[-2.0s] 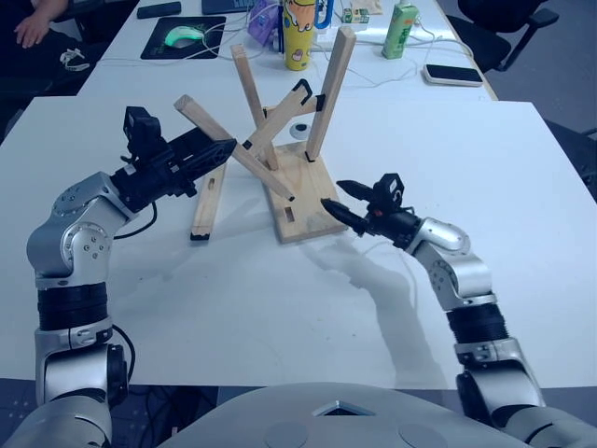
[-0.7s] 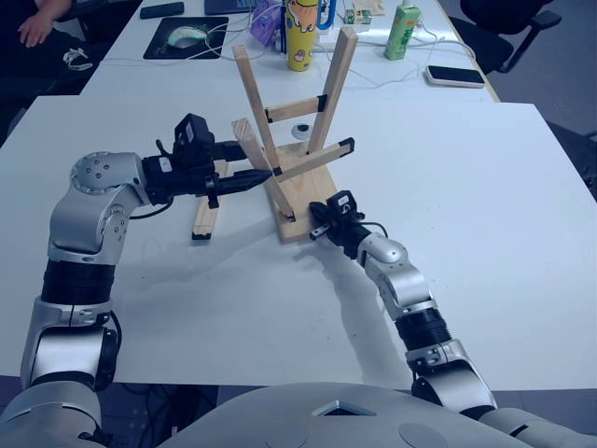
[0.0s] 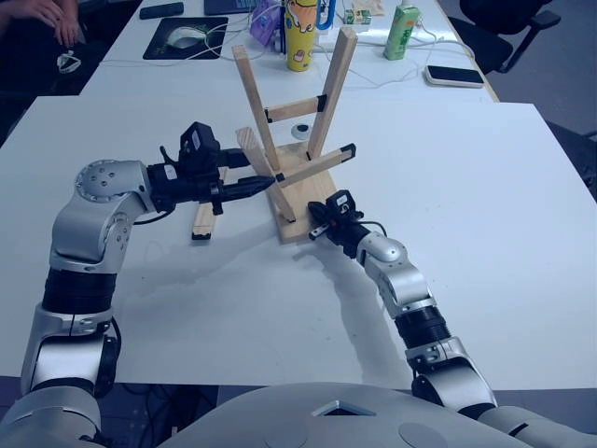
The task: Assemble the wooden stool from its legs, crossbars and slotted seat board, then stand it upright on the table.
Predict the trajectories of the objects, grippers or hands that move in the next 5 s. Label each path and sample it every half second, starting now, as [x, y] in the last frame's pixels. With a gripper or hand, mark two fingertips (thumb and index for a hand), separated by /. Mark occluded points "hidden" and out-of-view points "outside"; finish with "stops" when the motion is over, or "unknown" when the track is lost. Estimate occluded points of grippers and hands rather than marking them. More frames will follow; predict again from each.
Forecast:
wooden stool leg: [268, 175] [276, 178] [277, 179] [277, 179] [276, 180] [276, 179] [276, 178] [244, 178] stops
wooden crossbar with black ends: [316, 166] [322, 173] [322, 175] [323, 175] [323, 175] [322, 174] [322, 174] [296, 183] stops
wooden stool leg: [211, 193] [211, 193] [211, 193] [211, 193] [211, 193] [211, 193] [211, 193] [211, 193] [211, 193] [209, 190] [193, 117]
left gripper: [276, 179]/[262, 157] [285, 183]/[272, 161] [281, 215]/[271, 192] [240, 80]/[219, 72] [278, 50]/[261, 49] [243, 116]/[229, 115] [209, 183]/[185, 186] [206, 201]/[183, 201] [223, 207]/[194, 205] [217, 207]/[192, 204] [207, 127]/[176, 123]
right gripper: [308, 204]/[312, 202] [306, 205]/[310, 202] [304, 206]/[308, 203] [304, 205]/[307, 202] [304, 205]/[307, 202] [326, 201]/[329, 199] [366, 213]/[370, 210] [327, 231]/[332, 227] [339, 224]/[350, 217] [367, 198]/[379, 194] [389, 164]/[402, 162]
human hand on the left: [52, 24]/[63, 18] [117, 27]/[127, 29] [171, 29]/[181, 36] outside [162, 6]/[169, 13] [159, 4]/[166, 11] [140, 6]/[145, 13] [132, 4]/[138, 9] [132, 4]/[138, 9] [139, 5]/[146, 12] [144, 4]/[152, 9]
human hand on the right: [59, 40]/[68, 47] outside [157, 4]/[167, 3] outside outside outside outside outside outside outside outside

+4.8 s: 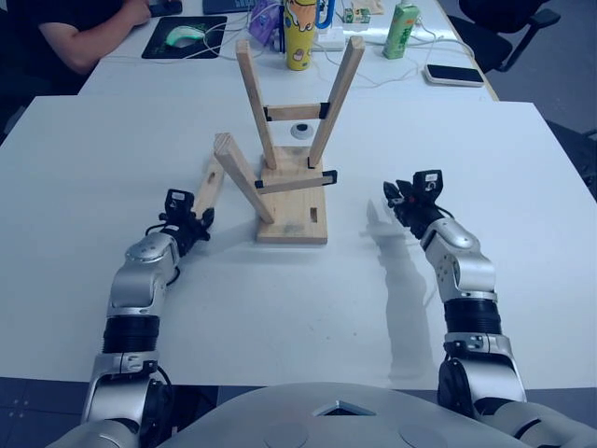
wooden stool leg: [208, 189] [172, 9] [347, 59] [441, 115] [427, 160] [431, 175] [428, 189] [401, 163] [375, 168] [360, 170] [349, 169]
left gripper: [213, 207]/[190, 203] [200, 7]/[155, 3] [309, 112]/[274, 95] [371, 191]/[344, 167] [367, 221]/[345, 196] [363, 231]/[343, 205] [343, 237]/[326, 210] [317, 253]/[301, 227] [313, 255]/[298, 230] [313, 253]/[298, 228] [317, 231]/[300, 206]
right gripper: [384, 182]/[396, 180] [396, 137]/[410, 134] [429, 154]/[444, 165] [467, 152]/[469, 167] [480, 141]/[461, 141] [455, 157]/[436, 146] [439, 173]/[434, 164] [406, 151]/[406, 138] [372, 164]/[373, 146] [353, 172]/[353, 150] [336, 172]/[338, 149]
human hand on the left: [144, 6]/[151, 13] [144, 2]/[153, 3] [142, 5]/[151, 10] [143, 7]/[151, 15] [146, 7]/[154, 15] [147, 7]/[154, 15] [147, 7]/[155, 16] [151, 5]/[159, 14] [158, 4]/[166, 12] [153, 2]/[160, 10] [146, 2]/[154, 7]

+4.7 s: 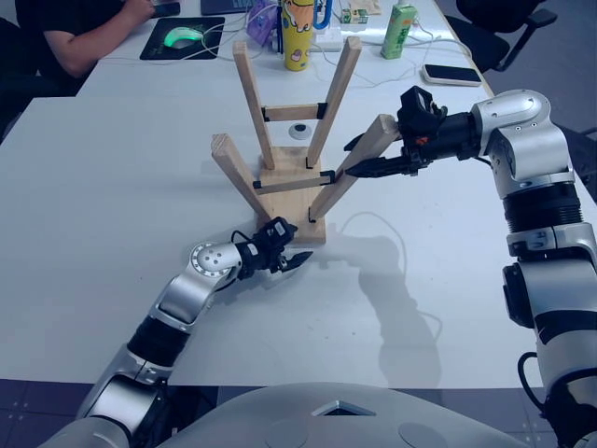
slotted wooden seat board: [291, 194] [288, 194] [285, 193] [283, 193] [282, 192] [280, 191] [279, 192] [277, 195] [275, 196] [277, 194] [278, 192]
wooden stool leg: [243, 178] [238, 178] [234, 177] [232, 177] [230, 177] [227, 176] [224, 175] [218, 176] [216, 177] [218, 171] [219, 169]
wooden crossbar with black ends: [295, 183] [291, 183] [286, 183] [283, 183] [281, 183] [278, 184] [275, 184] [269, 186] [266, 187] [268, 184] [269, 182]
wooden stool leg: [354, 169] [346, 170] [338, 171] [335, 171] [333, 170] [331, 170] [327, 171] [321, 176] stops
wooden stool leg: [255, 105] [250, 105] [246, 105] [244, 105] [243, 104] [242, 104] [242, 104] [242, 105] [243, 106] [250, 101] [252, 100]
wooden stool leg: [334, 103] [329, 102] [325, 102] [323, 102] [321, 101] [320, 101] [320, 102] [321, 106] [320, 108] [328, 107] [329, 105]
wooden crossbar with black ends: [294, 112] [290, 112] [285, 111] [283, 111] [282, 111] [281, 110] [281, 111] [281, 114] [281, 116] [289, 113] [290, 111]
left gripper: [313, 252]/[298, 228] [319, 217]/[302, 192] [324, 182]/[307, 156] [312, 173]/[300, 150] [301, 192]/[294, 180] [290, 223]/[285, 223] [275, 224]/[272, 222] [273, 219]/[270, 217] [274, 216]/[270, 214] [275, 209]/[271, 206] [276, 206]/[271, 203]
right gripper: [344, 172]/[343, 148] [330, 172]/[334, 150] [315, 173]/[325, 151] [310, 175]/[322, 152] [308, 176]/[320, 152] [307, 176]/[318, 152] [306, 176]/[315, 152] [304, 178]/[309, 154] [306, 190]/[315, 167] [347, 214]/[355, 194] [316, 163]/[323, 150]
human hand on the left: [147, 2]/[155, 8] [146, 1]/[154, 7] [144, 1]/[152, 5] [153, 5]/[162, 9] [164, 14]/[173, 21] [173, 23]/[182, 34] [177, 23]/[187, 34] [174, 20]/[184, 32] [170, 19]/[179, 30] [171, 12]/[180, 22] [170, 9]/[178, 17]

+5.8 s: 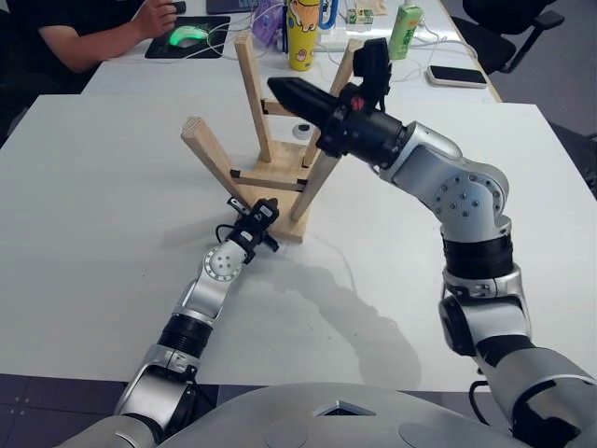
slotted wooden seat board: [279, 189] [280, 189] [280, 188] [287, 185] [289, 184] [286, 185] [282, 188] [278, 190] [288, 201] [305, 215] [305, 215]
wooden stool leg: [220, 166] [221, 165] [222, 165] [235, 164] [239, 164] [232, 163] [222, 160] [212, 158] [225, 164] [248, 197] [248, 197]
wooden crossbar with black ends: [270, 180] [271, 179] [272, 179] [283, 174] [287, 174] [279, 174] [267, 176] [255, 177] [248, 172] [258, 170] [258, 170]
wooden stool leg: [319, 176] [319, 176] [320, 175] [332, 168] [336, 165] [327, 169] [313, 176] [299, 182] [315, 193] [386, 198] [386, 198]
wooden stool leg: [254, 98] [254, 97] [255, 96] [257, 95] [256, 95] [257, 95] [261, 95] [265, 95] [278, 111] [255, 133] [254, 133]
wooden stool leg: [331, 103] [332, 102] [332, 101] [333, 96] [332, 95] [333, 99] [336, 104] [340, 110] [362, 128] [365, 133] [364, 133]
wooden crossbar with black ends: [292, 109] [292, 108] [293, 107] [294, 104] [294, 103] [294, 105] [297, 108] [299, 111] [336, 140] [365, 169] [364, 169]
left gripper: [277, 202]/[272, 199] [276, 206]/[272, 204] [275, 211]/[271, 209] [267, 219]/[263, 217] [212, 158]/[207, 157] [195, 145]/[190, 143] [218, 187]/[214, 184] [241, 229]/[237, 225] [238, 215]/[234, 212] [243, 207]/[240, 203] [238, 224]/[233, 220]
right gripper: [268, 81]/[272, 79] [276, 132]/[280, 129] [284, 182]/[288, 180] [297, 207]/[301, 204] [370, 160]/[375, 159] [387, 136]/[392, 134] [339, 158]/[344, 154] [292, 181]/[296, 175] [272, 191]/[276, 185] [265, 194]/[269, 191] [310, 224]/[314, 222]

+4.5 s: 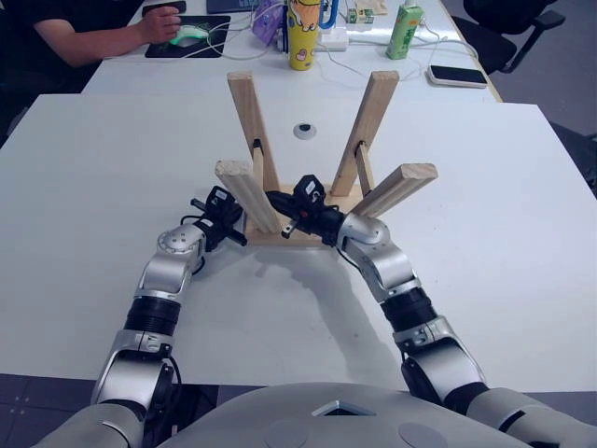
slotted wooden seat board: [305, 215] [305, 215] [307, 214] [310, 213] [311, 211] [300, 208] [294, 205] [294, 205] [293, 206] [294, 209] [301, 197]
wooden stool leg: [248, 197] [248, 197] [250, 192] [255, 181] [256, 162] [245, 124] [243, 128] [243, 128] [242, 129] [241, 133] [240, 145]
wooden crossbar with black ends: [258, 170] [258, 170] [257, 170] hidden hidden hidden [239, 166] [239, 166] [239, 166] hidden hidden
wooden stool leg: [386, 198] [386, 198] [387, 193] [393, 179] [392, 159] [365, 119] [342, 121] [342, 121] [342, 122] [345, 128] [356, 141]
wooden stool leg: [255, 133] [254, 133] [255, 133] [258, 130] [258, 131] [247, 146] [244, 163] [244, 163] [244, 164] [244, 170] [241, 189]
wooden stool leg: [365, 133] [364, 133] [364, 132] [365, 129] [362, 129] [342, 142] [329, 159] [329, 159] [329, 160] [333, 166] [346, 188]
wooden crossbar with black ends: [365, 169] [364, 169] [366, 167] [370, 162] [370, 153] [347, 140] [326, 157] [326, 157] [326, 158] [326, 161] hidden
left gripper: [243, 207]/[240, 203] [238, 224]/[233, 220] [237, 233]/[233, 229] [244, 232]/[241, 227] [246, 228]/[243, 223] [227, 214]/[223, 209] [208, 201]/[201, 192] [214, 221]/[201, 196] [237, 224]/[227, 193] [238, 215]/[226, 194] [225, 192]/[213, 182]
right gripper: [265, 194]/[269, 191] [310, 224]/[314, 222] [344, 241]/[348, 238] [363, 237]/[367, 233] [378, 231]/[381, 226] [377, 215]/[381, 209] [386, 200]/[391, 193] [379, 221]/[388, 200] [350, 217]/[362, 189] [356, 208]/[368, 188] [386, 185]/[397, 172]

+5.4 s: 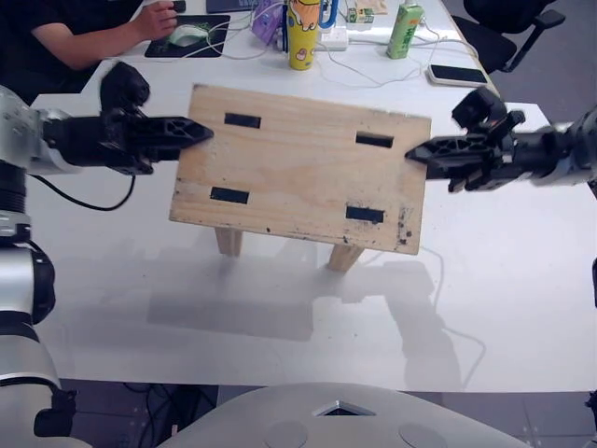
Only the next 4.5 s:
slotted wooden seat board: [301, 169] [283, 162] [265, 155] [258, 154] [256, 155] [256, 155] [255, 109] [254, 34] stops
wooden stool leg: [240, 164] [231, 167] [222, 170] [218, 171] [215, 172] [215, 172] [219, 134] [226, 72] stops
wooden crossbar with black ends: hidden hidden [217, 199] [215, 199] [214, 200] [214, 200] [216, 158] [221, 90] stops
wooden stool leg: [360, 177] [341, 176] [322, 175] [316, 175] [313, 175] [313, 175] [310, 137] [303, 72] stops
wooden stool leg: [229, 219] [218, 222] [206, 225] [201, 226] [199, 227] [199, 227] [204, 181] [213, 105] stops
wooden stool leg: [353, 236] [337, 235] [321, 234] [316, 235] [313, 235] [313, 235] [308, 187] [299, 106] stops
left gripper: [214, 133]/[201, 152] [199, 136]/[183, 161] [185, 139]/[166, 170] [156, 166]/[148, 190] [137, 217]/[138, 234] [187, 295]/[187, 291] [219, 229]/[218, 215] [230, 88]/[225, 81] [230, 146]/[226, 146] [189, 72]/[184, 72]
right gripper: [405, 155]/[411, 172] [414, 174]/[402, 195] [423, 192]/[393, 218] [405, 230]/[394, 243] [380, 281]/[383, 274] [337, 303]/[330, 287] [318, 228]/[318, 219] [322, 118]/[326, 112] [398, 105]/[405, 104] [390, 89]/[396, 88]
human hand on the left: [170, 4]/[177, 13] [166, 2]/[173, 10] [162, 1]/[170, 6] [159, 1]/[166, 7] [154, 1]/[160, 8] stops

